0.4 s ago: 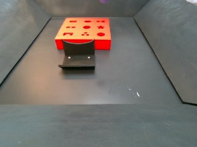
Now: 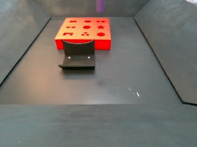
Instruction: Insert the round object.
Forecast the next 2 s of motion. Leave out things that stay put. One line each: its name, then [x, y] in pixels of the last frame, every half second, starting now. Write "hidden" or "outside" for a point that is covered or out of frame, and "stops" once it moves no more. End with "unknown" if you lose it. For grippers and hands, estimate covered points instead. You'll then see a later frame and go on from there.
purple cylinder: [100, 6] [92, 11] [90, 12] [89, 13] [87, 14]

